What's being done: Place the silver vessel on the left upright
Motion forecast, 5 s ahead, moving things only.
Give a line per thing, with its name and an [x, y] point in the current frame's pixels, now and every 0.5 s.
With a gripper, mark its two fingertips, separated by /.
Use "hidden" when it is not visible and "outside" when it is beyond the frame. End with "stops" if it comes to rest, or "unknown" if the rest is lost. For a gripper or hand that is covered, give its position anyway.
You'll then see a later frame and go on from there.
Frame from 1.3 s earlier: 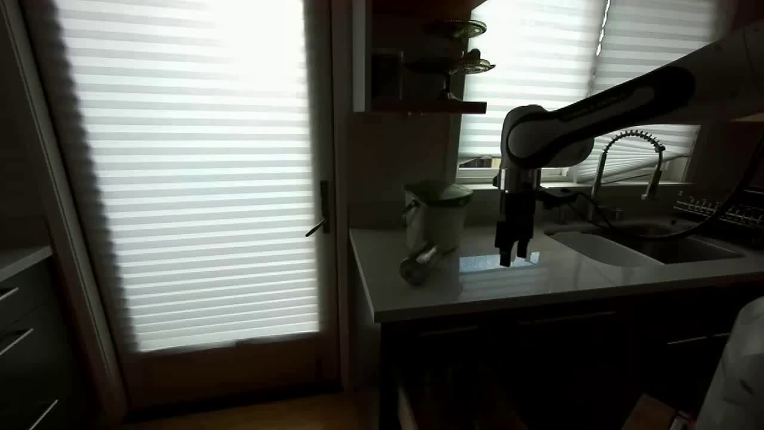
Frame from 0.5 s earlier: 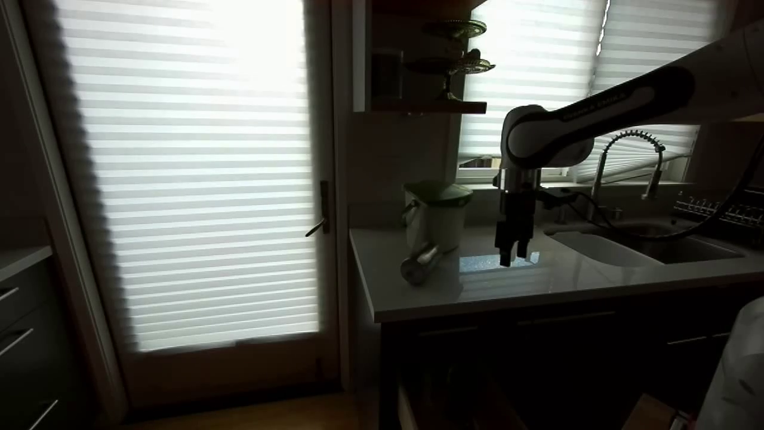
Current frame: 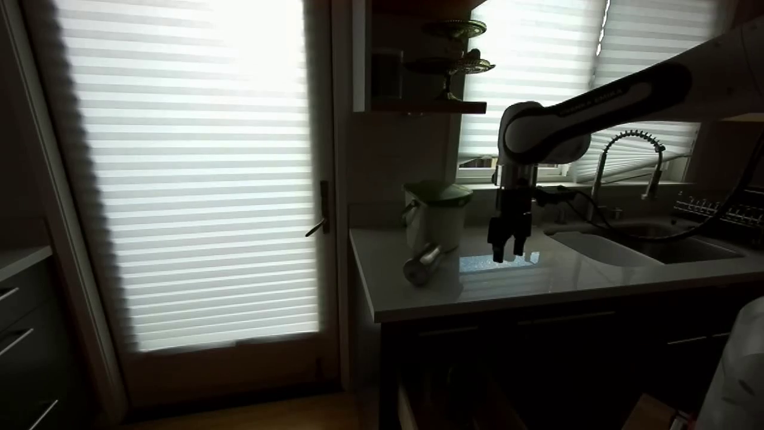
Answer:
silver metal bottle: [423, 265] [423, 265] [423, 265] [423, 265] [421, 264] [420, 263] [420, 263] [422, 263] [424, 264] [428, 253] [447, 251]
gripper: [518, 255]/[500, 262] [475, 236]/[445, 235] [448, 236]/[418, 229] [439, 239]/[414, 227] [439, 238]/[415, 227] [442, 246]/[418, 236] [443, 256]/[418, 246] [444, 265]/[419, 256] [440, 268]/[419, 261] [441, 255]/[422, 246] [463, 255]/[442, 246]

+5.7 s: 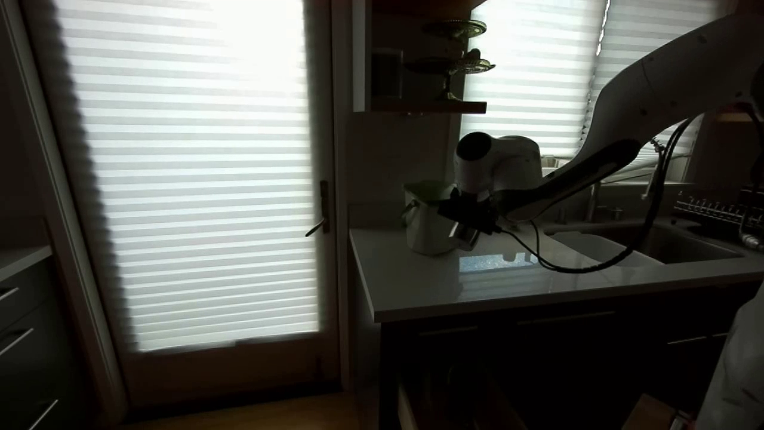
silver metal bottle: [467, 228] hidden hidden hidden hidden [466, 244] [462, 251] stops
gripper: [487, 218]/[465, 210] [492, 214]/[469, 206] [491, 215]/[468, 207] [495, 219]/[473, 211] [492, 228]/[471, 220] [484, 233]/[464, 224] [478, 238]/[458, 230] [477, 240]/[457, 232] [477, 241]/[455, 232] [474, 240]/[450, 232] [471, 235]/[446, 230]

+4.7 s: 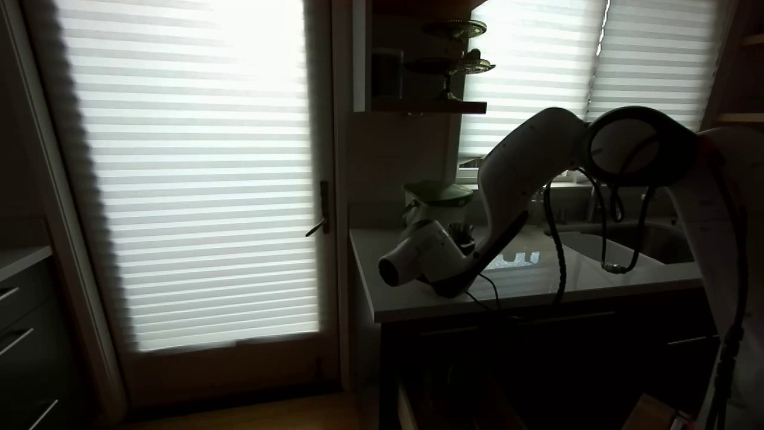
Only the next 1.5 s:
gripper: [471, 239]/[446, 232] [475, 233]/[449, 232] [475, 220]/[447, 228] [480, 205]/[451, 219]

